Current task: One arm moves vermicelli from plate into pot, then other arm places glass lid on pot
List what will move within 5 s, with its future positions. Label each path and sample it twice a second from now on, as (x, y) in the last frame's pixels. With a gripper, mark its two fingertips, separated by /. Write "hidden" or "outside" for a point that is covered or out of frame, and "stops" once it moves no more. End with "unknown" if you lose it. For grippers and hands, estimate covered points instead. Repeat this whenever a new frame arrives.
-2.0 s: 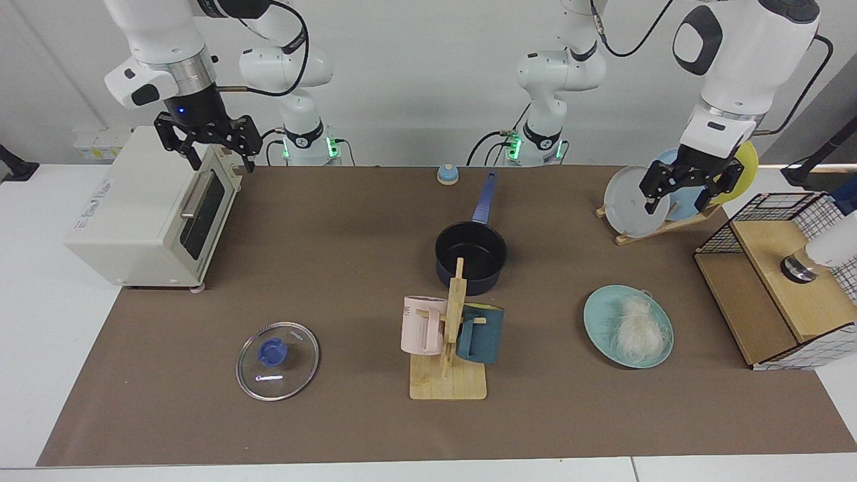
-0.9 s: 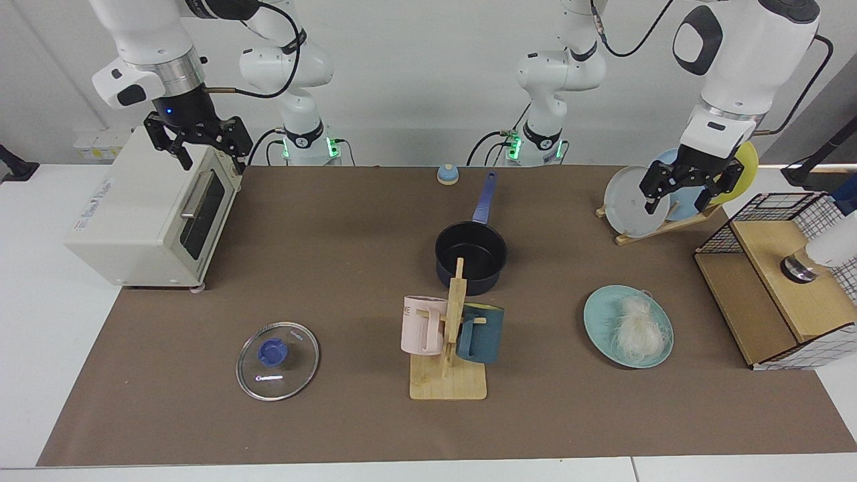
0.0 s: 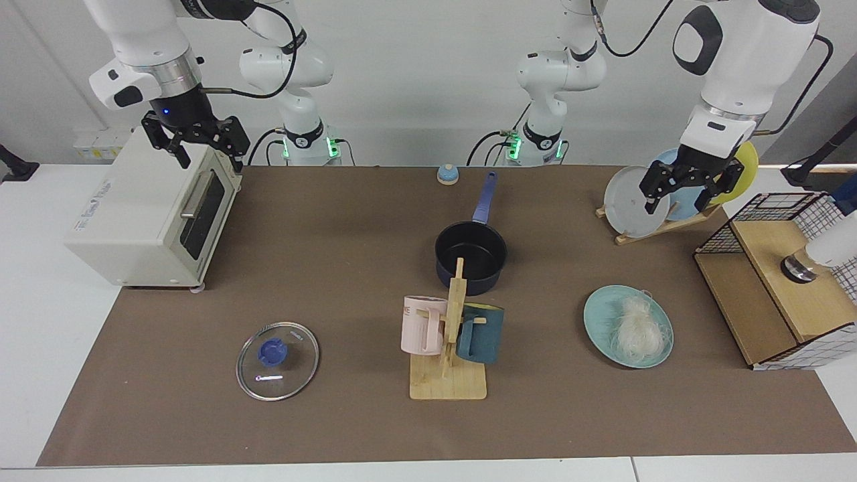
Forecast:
robot's right gripper: (190, 166)/(239, 170) (190, 170)/(240, 173) (194, 242)/(245, 245) (205, 294)/(255, 295) (215, 317)/(263, 318) (223, 334)/(270, 334) (224, 340)/(271, 341) (223, 347)/(270, 348) (224, 347)/(270, 348) (231, 346)/(276, 346) (234, 348)/(279, 348)

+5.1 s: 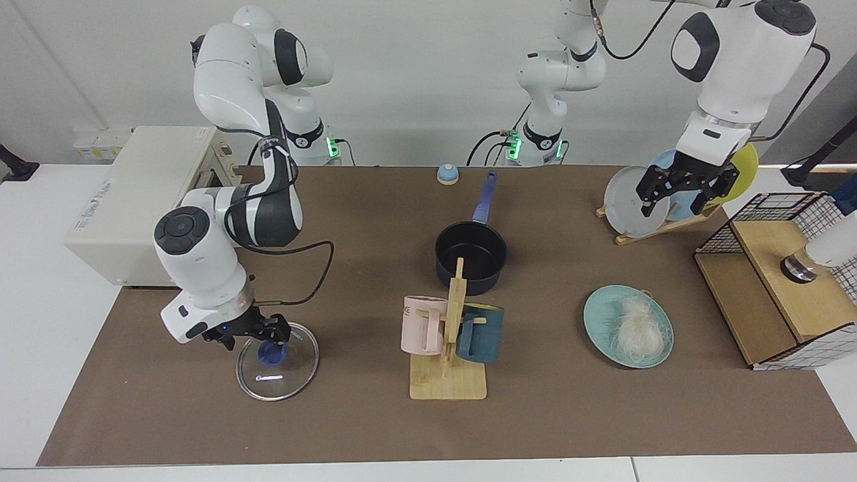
white vermicelli bundle: (639, 329) (639, 329) (639, 329) (640, 330) (630, 315) (614, 292) (535, 268) (482, 259) (472, 261) stops
glass lid with blue knob: (277, 360) (277, 360) (277, 360) (277, 360) (275, 361) (273, 361) (259, 351) (245, 287) (248, 240) (304, 226) (385, 223)
robot's left gripper: (647, 213)/(693, 211) (635, 293)/(677, 291) (625, 332)/(664, 331) (616, 335)/(654, 334) (627, 342)/(647, 342) (607, 307)/(628, 308) (513, 268)/(532, 266) (460, 261)/(477, 259) (464, 263)/(497, 258) (550, 273)/(589, 272) (613, 272)/(656, 273)
robot's right gripper: (235, 347)/(279, 348) (240, 345)/(283, 345) (242, 349)/(285, 349) (247, 352)/(288, 353) (256, 354)/(288, 354) (258, 355)/(286, 355) (244, 348)/(275, 348) (227, 278)/(259, 278) (227, 225)/(259, 226) (277, 213)/(308, 215) (373, 209)/(402, 211)

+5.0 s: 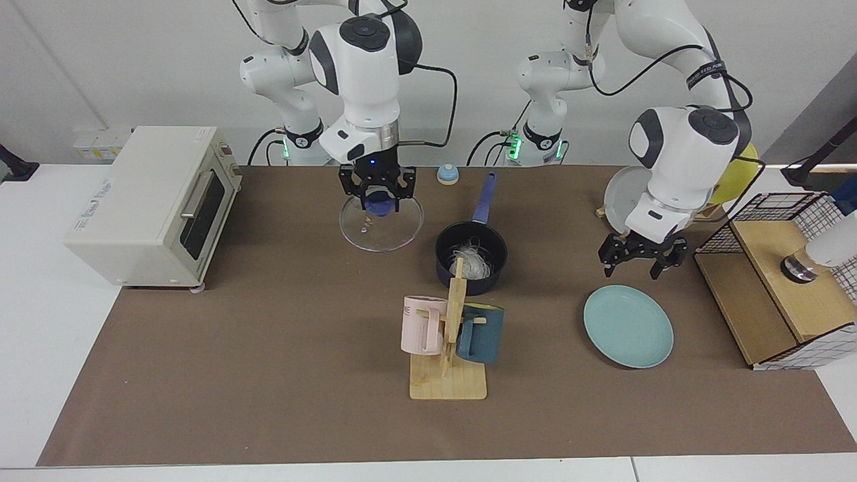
glass lid with blue knob: (380, 221) (437, 241) (471, 256) (474, 251) stops
robot's left gripper: (609, 274)/(652, 275) (634, 236)/(681, 237) (634, 223)/(681, 221) (630, 220)/(677, 219) (633, 219)/(679, 218) stops
robot's right gripper: (367, 208)/(396, 210) (425, 231)/(454, 232) (460, 247)/(486, 248) (462, 243)/(488, 243) stops

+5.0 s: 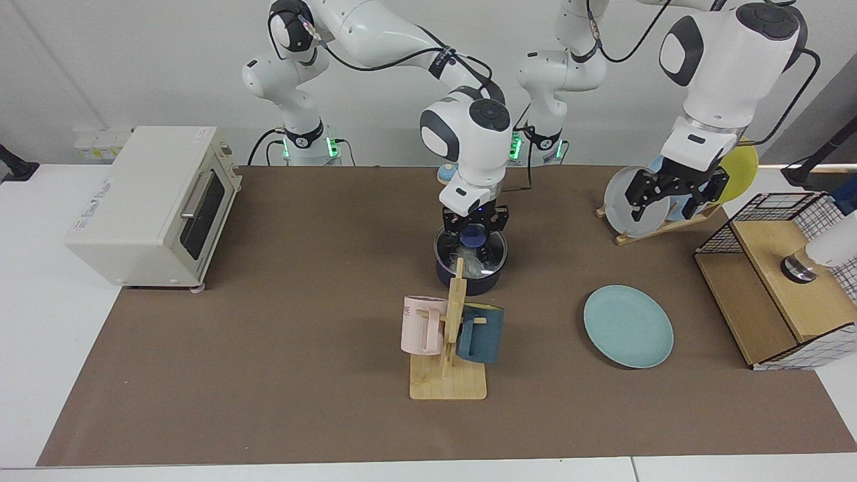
robot's right gripper: (459, 240)/(485, 239) (453, 235)/(491, 234) (389, 213)/(432, 217) (286, 211)/(331, 218) (212, 192)/(259, 200) (215, 186)/(263, 193) (212, 187)/(260, 194) (213, 187)/(262, 195) (218, 183)/(266, 189) (212, 184)/(261, 188) (211, 185)/(261, 188)

